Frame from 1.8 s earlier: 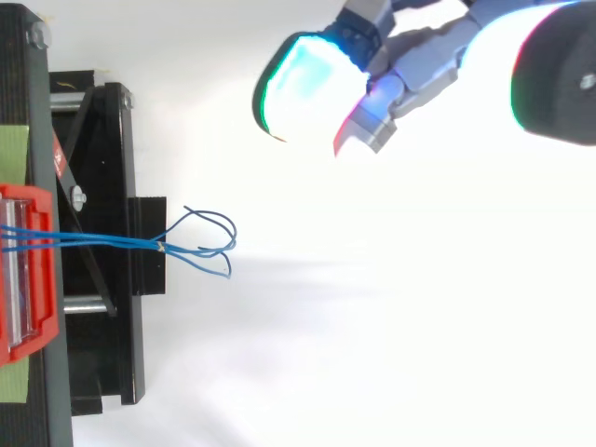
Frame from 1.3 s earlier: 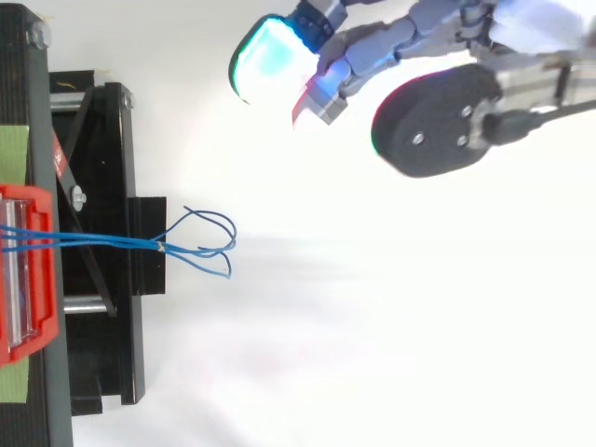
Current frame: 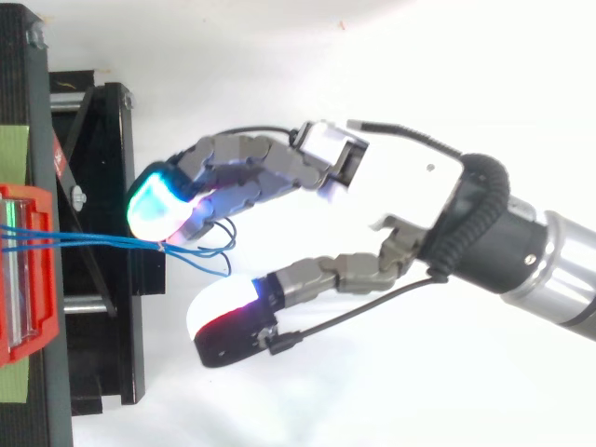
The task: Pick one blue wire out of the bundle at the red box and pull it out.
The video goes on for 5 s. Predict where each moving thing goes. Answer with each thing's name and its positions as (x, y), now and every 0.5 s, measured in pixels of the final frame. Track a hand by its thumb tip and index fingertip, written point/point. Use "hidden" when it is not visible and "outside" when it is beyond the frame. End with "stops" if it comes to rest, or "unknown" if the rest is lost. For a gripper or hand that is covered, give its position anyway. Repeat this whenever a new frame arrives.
robot hand with glowing fingertips: (197, 333)/(147, 232) (183, 337)/(138, 251) (171, 322)/(128, 242) (162, 312)/(124, 242) (161, 315)/(125, 254) (164, 316)/(131, 268) (166, 299)/(132, 258) (156, 283)/(123, 263) (152, 284)/(119, 267) (155, 286)/(126, 267) (155, 279)/(130, 268)

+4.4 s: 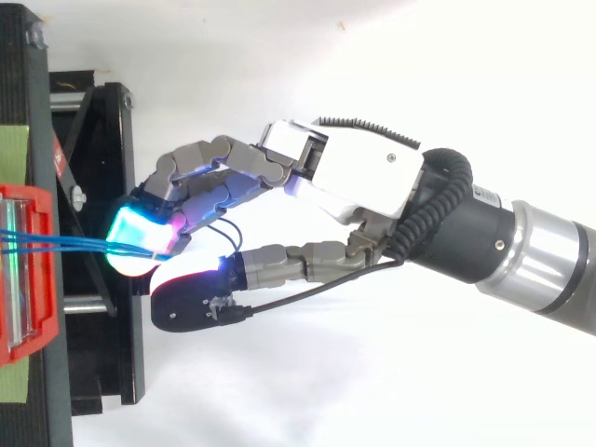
blue wire: (128, 247) (128, 243) (133, 239) (137, 229) (145, 217) (154, 206) (164, 201) (166, 203) (166, 206) stops
bundle of blue wires: (129, 249) (130, 247) (135, 246) (138, 237) (146, 223) (156, 212) (165, 207) (167, 210) (168, 213) stops
robot hand with glowing fingertips: (155, 288)/(125, 267) (155, 277)/(128, 268) (158, 285)/(134, 265) (166, 260)/(147, 255) (168, 246)/(149, 240) (180, 244)/(163, 229) (189, 244)/(177, 226) (190, 243)/(181, 229) (190, 253)/(182, 233) (187, 244)/(183, 234) (194, 268)/(184, 235)

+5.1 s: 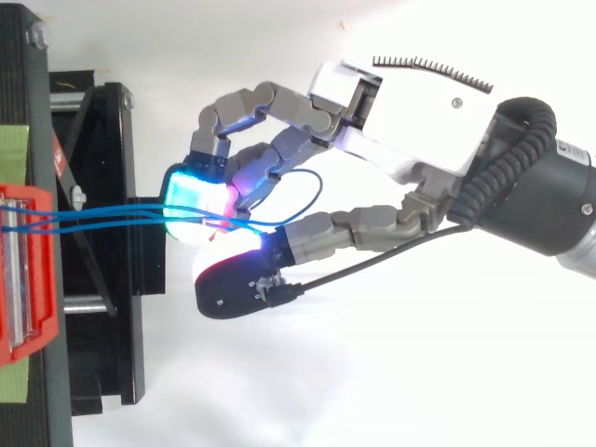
blue wire: (168, 208) (168, 210) (168, 212) (169, 212) (172, 213) (172, 215) stops
bundle of blue wires: (170, 217) (170, 219) (170, 222) (171, 223) (173, 223) (173, 225) stops
robot hand with glowing fingertips: (197, 276)/(184, 236) (184, 231)/(185, 237) (194, 263)/(187, 238) (185, 234)/(187, 239) (183, 234)/(188, 239) (188, 256)/(189, 240) (186, 254)/(189, 240) (186, 253)/(187, 241) (185, 253)/(186, 241) (189, 258)/(186, 241) (193, 265)/(187, 240)

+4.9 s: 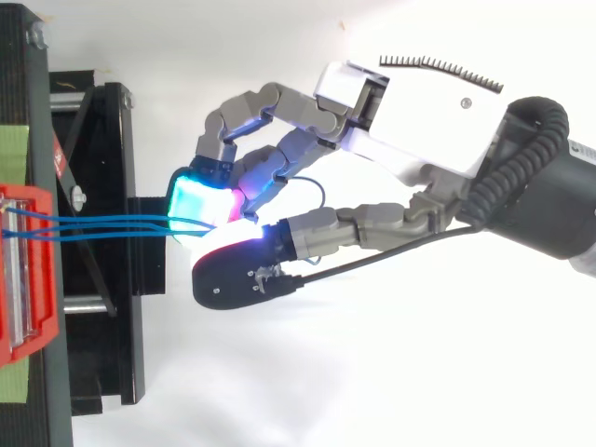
robot hand with glowing fingertips: (194, 266)/(187, 240) (193, 260)/(187, 240) (192, 254)/(187, 239) (191, 255)/(187, 238) (191, 252)/(187, 237) (191, 240)/(189, 234) (197, 239)/(193, 232) (205, 242)/(199, 230) (207, 240)/(201, 229) (204, 247)/(199, 230) (202, 254)/(193, 239)

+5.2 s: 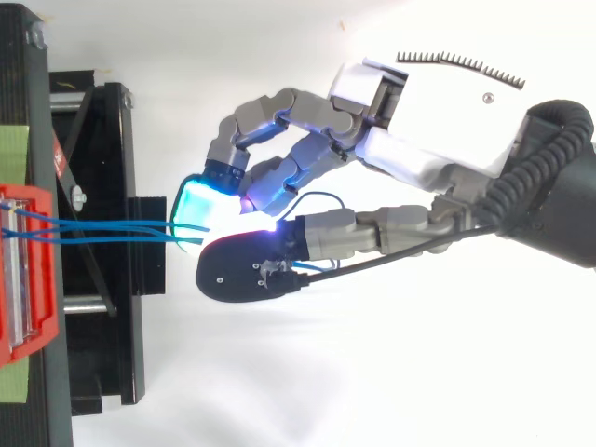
blue wire: (182, 225) (182, 235) (181, 231) (179, 238) (179, 232) (179, 229) (179, 227) (179, 231) (179, 242) (178, 246) (174, 245)
bundle of blue wires: (182, 237) (183, 245) (180, 240) (179, 246) (178, 242) (178, 242) (179, 242) (180, 249) (180, 256) (178, 259) (174, 261)
robot hand with glowing fingertips: (201, 255)/(190, 244) (200, 260)/(188, 253) (196, 248)/(186, 250) (197, 255)/(186, 253) (194, 249)/(187, 250) (194, 248)/(188, 247) (195, 249)/(189, 245) (197, 253)/(189, 243) (199, 263)/(191, 253) (198, 270)/(192, 257) (201, 278)/(187, 257)

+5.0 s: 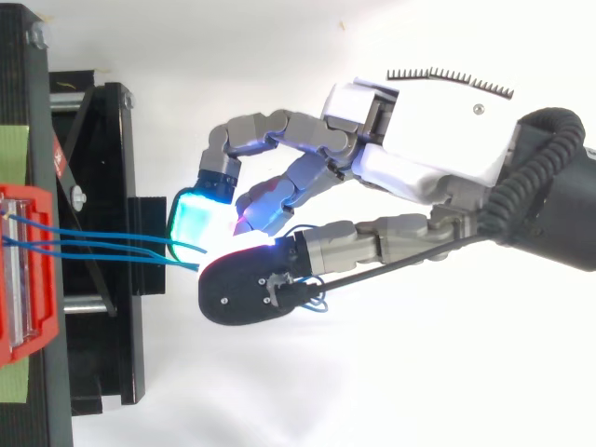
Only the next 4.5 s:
blue wire: (174, 245) (171, 255) (171, 257) (166, 275) (165, 294) (166, 300) (167, 303) (166, 297) stops
bundle of blue wires: (174, 261) (167, 270) (144, 249) (134, 239) stops
robot hand with glowing fingertips: (201, 278)/(187, 257) (203, 289)/(185, 269) (204, 289)/(185, 271) (216, 340)/(188, 297) (225, 378)/(191, 322) (220, 372)/(191, 327) (212, 356)/(192, 327) (207, 347)/(192, 329) (214, 359)/(194, 329) (210, 346)/(188, 325)

